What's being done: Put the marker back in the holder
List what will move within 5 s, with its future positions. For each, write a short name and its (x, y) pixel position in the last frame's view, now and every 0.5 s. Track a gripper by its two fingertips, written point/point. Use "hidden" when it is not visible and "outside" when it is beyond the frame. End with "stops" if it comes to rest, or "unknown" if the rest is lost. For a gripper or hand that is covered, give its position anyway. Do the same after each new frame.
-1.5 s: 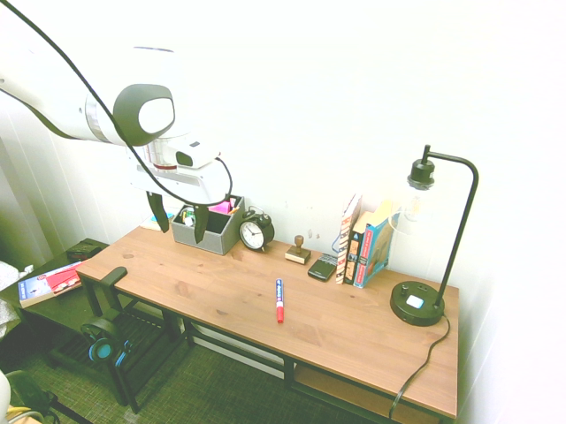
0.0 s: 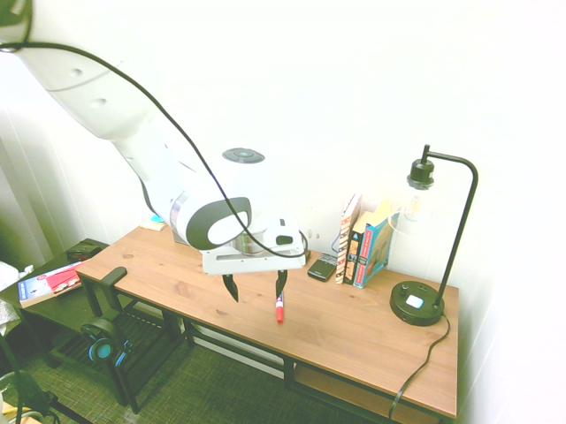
marker with red cap: (279, 300) (279, 300) (279, 300) (276, 301) (271, 302) (235, 254) (202, 228) (188, 214) (195, 214) (206, 225) (206, 227)
gripper: (272, 293)/(236, 295) (285, 297)/(252, 299) (284, 302)/(253, 303) (280, 306)/(263, 306) (276, 307)/(266, 306) (230, 256)/(227, 256) (176, 216)/(174, 215) (185, 215)/(183, 214) (193, 213)/(191, 212) (205, 226)/(203, 224) (210, 226)/(207, 223)

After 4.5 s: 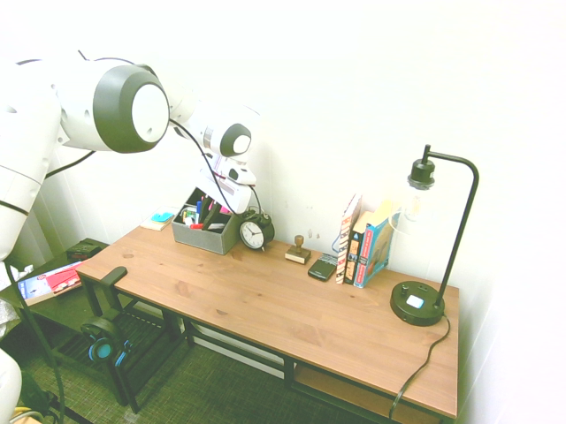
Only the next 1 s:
gripper: (205, 226)/(204, 224) (211, 225)/(206, 221) (232, 189)/(216, 185)

